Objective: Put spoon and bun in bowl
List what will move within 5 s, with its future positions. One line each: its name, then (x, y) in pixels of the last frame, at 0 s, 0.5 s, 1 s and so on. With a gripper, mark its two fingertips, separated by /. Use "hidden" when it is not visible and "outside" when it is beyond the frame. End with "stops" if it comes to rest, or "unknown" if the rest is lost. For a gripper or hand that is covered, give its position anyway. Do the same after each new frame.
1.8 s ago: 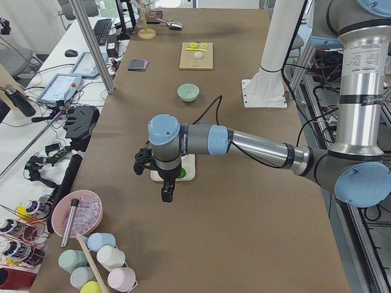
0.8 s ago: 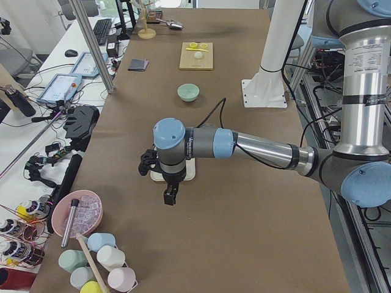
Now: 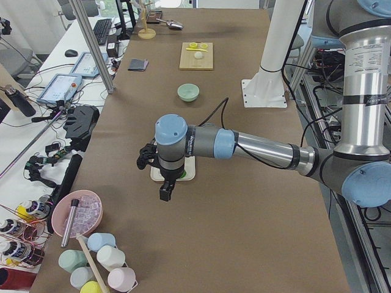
white spoon: hidden hidden (174, 156) (174, 156) (174, 156) (174, 156) (174, 156) (174, 154) (172, 143) (177, 115) (181, 89)
left gripper: (164, 201)/(166, 198) (161, 192)/(162, 190) (157, 183)/(159, 180) (156, 170)/(157, 167) (155, 157)/(156, 154) (158, 156)/(159, 153) (161, 156)/(162, 153) (164, 155)/(165, 153) (164, 143)/(165, 141) (171, 116)/(171, 114) (177, 90)/(177, 88)
right gripper: outside outside outside outside (191, 32)/(191, 31) (192, 34)/(192, 33) (193, 37)/(193, 35) (194, 39)/(194, 37) (194, 40)/(194, 38) (196, 48)/(196, 45) (198, 55)/(198, 52)

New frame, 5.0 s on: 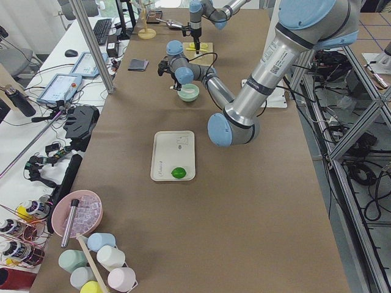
white bun: (198, 55) (197, 54) (196, 54) (194, 53) hidden hidden hidden hidden (191, 92) stops
left gripper: (177, 90)/(177, 89) (177, 90)/(178, 88) (177, 89)/(178, 87) (178, 89)/(178, 87) (172, 98)/(173, 96) (167, 108)/(168, 105) (161, 117)/(162, 115) (154, 140)/(156, 138) (147, 164)/(149, 161) (150, 191)/(152, 188) (157, 220)/(158, 217)
right gripper: (198, 55)/(198, 52) (197, 55)/(197, 52) (196, 55)/(196, 51) (194, 54)/(194, 51) (192, 63)/(192, 60) (189, 73)/(190, 70) (187, 82)/(187, 79) (182, 59)/(182, 56) (177, 32)/(177, 30) (179, 20)/(179, 18) (184, 12)/(184, 11)

